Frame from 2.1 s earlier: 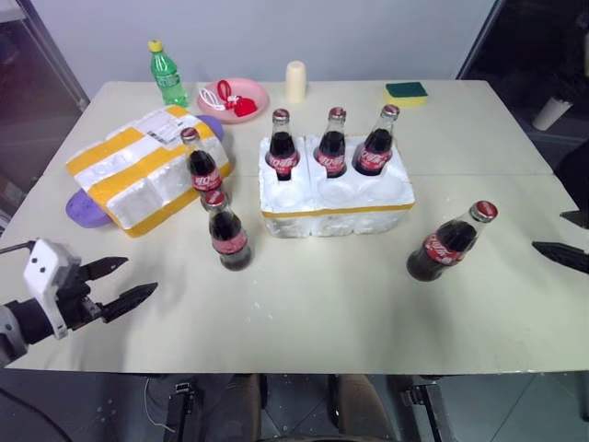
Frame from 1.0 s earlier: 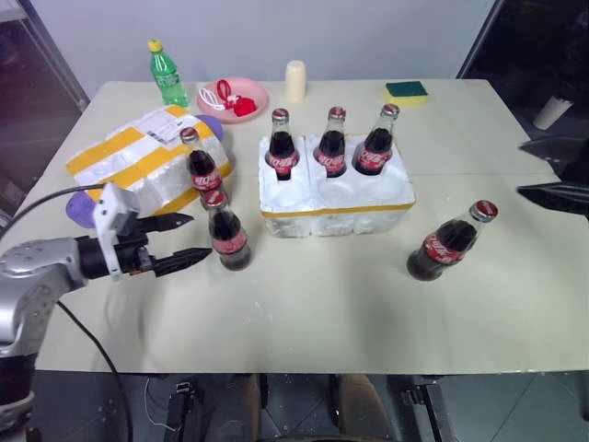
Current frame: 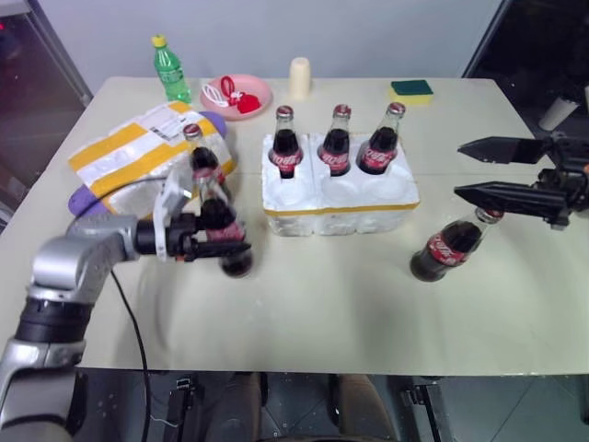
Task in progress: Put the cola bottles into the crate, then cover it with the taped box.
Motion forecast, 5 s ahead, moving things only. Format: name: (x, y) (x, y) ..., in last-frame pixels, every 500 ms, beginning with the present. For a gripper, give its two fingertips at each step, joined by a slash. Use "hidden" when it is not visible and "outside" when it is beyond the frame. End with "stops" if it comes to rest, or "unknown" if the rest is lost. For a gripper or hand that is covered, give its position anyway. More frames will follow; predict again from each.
glass cola bottle: (224, 228) (332, 120) (344, 151) (342, 162) (342, 172) stops
glass cola bottle: (205, 173) (205, 173) (205, 173) (205, 173) (205, 173) (205, 173) (207, 172) (208, 137) (251, 129) (282, 157) (286, 172)
left gripper: (234, 219)/(251, 246) (347, 120)/(365, 139) (354, 155)/(370, 175) (291, 162)/(312, 181) (215, 169)/(245, 187) (172, 166)/(208, 180) (192, 162)/(227, 176) (208, 123)/(235, 138) (261, 119)/(279, 138) (284, 138)/(296, 166) (272, 134)/(278, 174)
right gripper: (457, 149)/(454, 190) (461, 149)/(448, 190) (467, 153)/(448, 186) (458, 151)/(439, 185) (446, 148)/(428, 184) (443, 146)/(425, 183) (446, 142)/(427, 177) (447, 144)/(427, 177) (456, 149)/(434, 182) (478, 161)/(452, 197) (507, 178)/(478, 218)

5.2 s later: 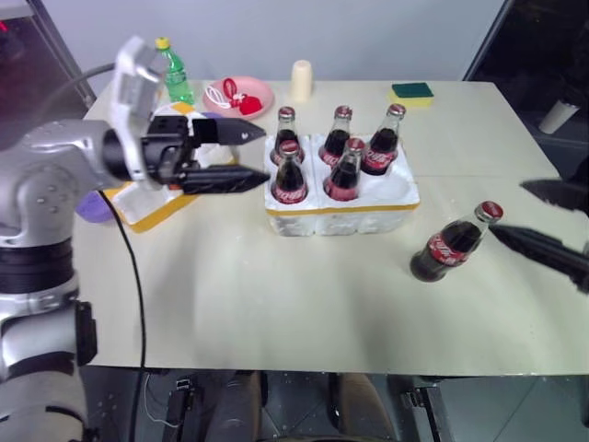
glass cola bottle: (448, 245) (448, 245) (448, 245) (456, 227) (417, 166) (390, 170) (388, 176) stops
white foam box with yellow tape: (149, 169) (149, 169) (149, 169) (149, 169) (149, 169) (149, 169) (149, 169) (149, 169) (150, 159) (151, 149) (203, 45)
left gripper: (267, 133)/(271, 177) (301, 191)/(299, 240) (318, 193)/(321, 240) (319, 186)/(324, 233) (304, 172)/(312, 219) (290, 170)/(303, 215) (184, 159)/(216, 199) (33, 196)/(92, 219) (64, 185)/(101, 205) (95, 173)/(109, 191) (116, 73)/(127, 92)
right gripper: (519, 184)/(488, 227) (503, 245)/(464, 262) (468, 239)/(432, 248) (450, 220)/(420, 228) (408, 166)/(385, 179) (383, 162)/(356, 181) (466, 106)/(435, 132) (468, 143)/(451, 180) (486, 147)/(469, 191) (503, 151)/(487, 201) (486, 149)/(467, 195)

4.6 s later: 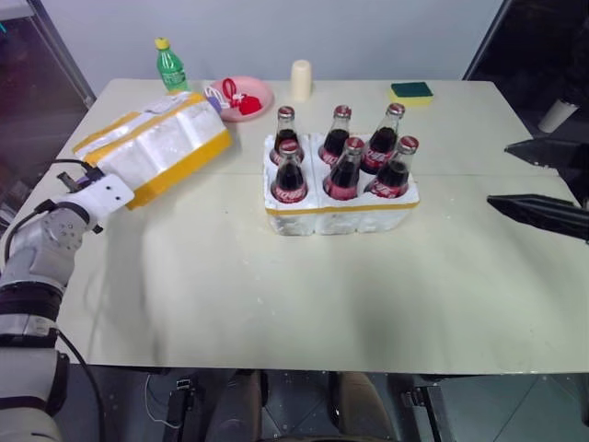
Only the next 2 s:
white foam box with yellow tape: (152, 149) (216, 18) (347, 94) (346, 117) (344, 141)
left gripper: (96, 172)/(110, 190) (121, 48)/(132, 67) (237, 98)/(237, 117) (212, 129)/(219, 155) (187, 160)/(201, 193)
right gripper: (503, 149)/(486, 198) (481, 149)/(462, 194) (478, 157)/(456, 197) (481, 157)/(459, 194) (485, 157)/(462, 191)

